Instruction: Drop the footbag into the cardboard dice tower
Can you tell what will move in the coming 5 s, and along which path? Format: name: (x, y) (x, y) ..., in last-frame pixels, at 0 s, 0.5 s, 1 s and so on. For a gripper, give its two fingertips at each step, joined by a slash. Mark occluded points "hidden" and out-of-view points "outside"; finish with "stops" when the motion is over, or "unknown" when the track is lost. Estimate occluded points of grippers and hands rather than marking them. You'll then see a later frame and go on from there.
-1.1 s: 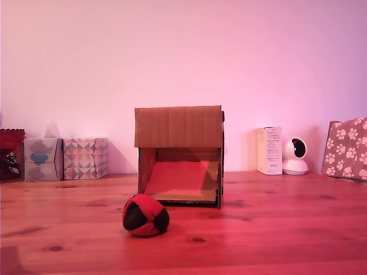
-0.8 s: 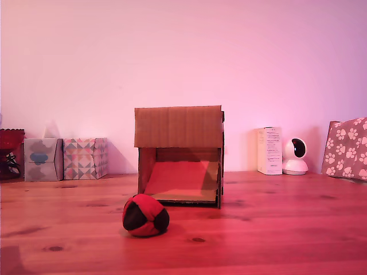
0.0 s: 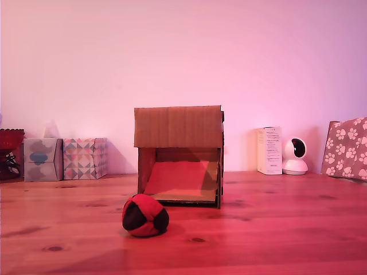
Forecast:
red and black footbag: (146, 215) (146, 215) (146, 215) (146, 215) (146, 215) (144, 205) (137, 156) (133, 102) (144, 49) (171, 65) (171, 111)
gripper: outside (26, 112)/(27, 111) (86, 156)/(86, 156) (93, 160)/(115, 152) (119, 174)/(157, 172) (130, 219)/(168, 223) (139, 221)/(152, 222) (129, 117)/(140, 113) (137, 45)/(148, 39) (176, 68)/(187, 65) (176, 101)/(185, 99)

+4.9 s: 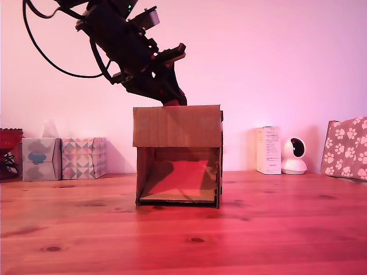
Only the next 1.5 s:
red and black footbag: (174, 101) (160, 148) (146, 194) (143, 203)
gripper: (177, 102)/(186, 99) (169, 94)/(195, 84) (174, 48)/(176, 47) (152, 65)/(152, 65)

